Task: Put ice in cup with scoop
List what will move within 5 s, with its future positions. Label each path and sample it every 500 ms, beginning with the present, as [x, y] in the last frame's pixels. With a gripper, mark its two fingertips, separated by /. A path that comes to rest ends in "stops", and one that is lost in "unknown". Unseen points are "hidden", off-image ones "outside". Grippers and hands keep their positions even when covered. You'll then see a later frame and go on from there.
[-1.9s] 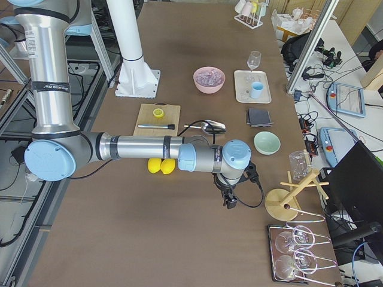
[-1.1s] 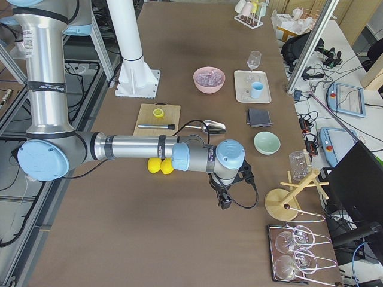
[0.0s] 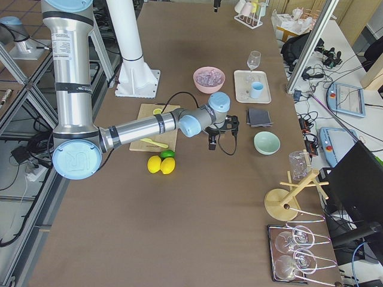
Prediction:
metal scoop: [210, 127] [210, 127] [210, 127] [210, 127] [210, 127] [212, 119] [214, 111] [214, 101] [208, 90] [206, 81] [209, 75]
right gripper: [212, 150]/[212, 145] [204, 144]/[205, 138] [196, 138]/[197, 132] [190, 133]/[192, 128] [191, 131]/[192, 126] [194, 125]/[194, 121] [197, 119]/[195, 115] [200, 111]/[197, 109] [202, 102]/[200, 101] [207, 93]/[204, 93] [210, 86]/[207, 86]
left gripper: [215, 12]/[217, 11] [209, 22]/[215, 21] [204, 32]/[213, 31] [199, 42]/[210, 41] [195, 53]/[208, 53] [197, 58]/[211, 58] [200, 62]/[214, 62] [203, 66]/[216, 65] [203, 68]/[215, 67] stops

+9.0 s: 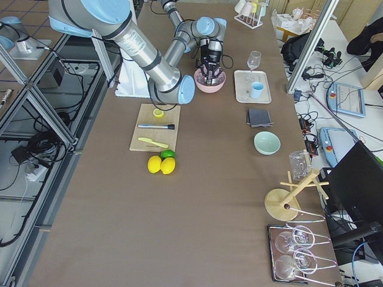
metal scoop: [211, 77] [211, 77] [212, 77] [212, 76] [212, 76] [212, 76] [211, 76] [210, 75] [211, 72] [212, 68] [214, 64]
right gripper: [211, 82]/[208, 82] [211, 82]/[208, 82] [211, 83]/[208, 82] [210, 83]/[207, 82] [209, 83]/[207, 82] [208, 82]/[206, 81] [207, 82]/[205, 81] [205, 81]/[203, 80] [205, 80]/[203, 78] [206, 78]/[203, 77] [206, 77]/[204, 75]

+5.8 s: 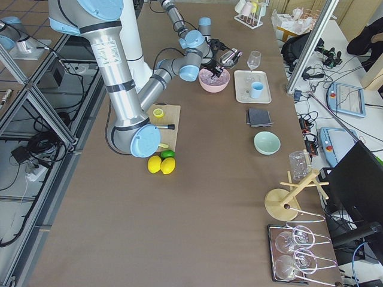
metal scoop: [227, 60] [233, 67] [237, 78] [241, 82] [245, 81] [249, 81] [251, 80] [252, 78] [253, 80] [251, 97] [242, 116]
right gripper: [219, 76]/[217, 74] [222, 80]/[220, 78] [224, 86]/[223, 83] [228, 87]/[228, 84] [233, 84]/[234, 81] [238, 81]/[241, 79] [240, 79]/[242, 77] [241, 77]/[244, 75] [242, 80]/[244, 77] [238, 97]/[240, 94] [226, 115]/[228, 112]
left gripper: [203, 68]/[214, 67] [201, 62]/[213, 61] [201, 54]/[212, 52] [203, 48]/[213, 46] [206, 44]/[215, 42] [209, 40]/[217, 38] outside outside outside outside outside

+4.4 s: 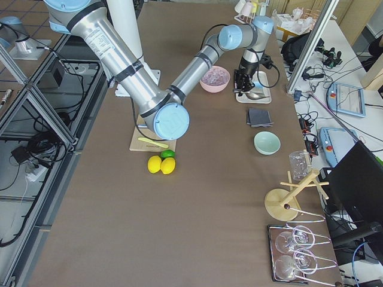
metal scoop: [253, 94] [243, 113] [233, 132] [225, 146] [217, 149] [211, 153] stops
right gripper: [239, 94]/[241, 91] [228, 113]/[229, 109] [216, 131]/[217, 127] [205, 144]/[207, 140] [198, 148]/[199, 144] [192, 151]/[193, 147] [193, 153]/[194, 149] [194, 155]/[195, 150] [200, 162]/[202, 156] [213, 172]/[214, 167] [217, 186]/[217, 181]

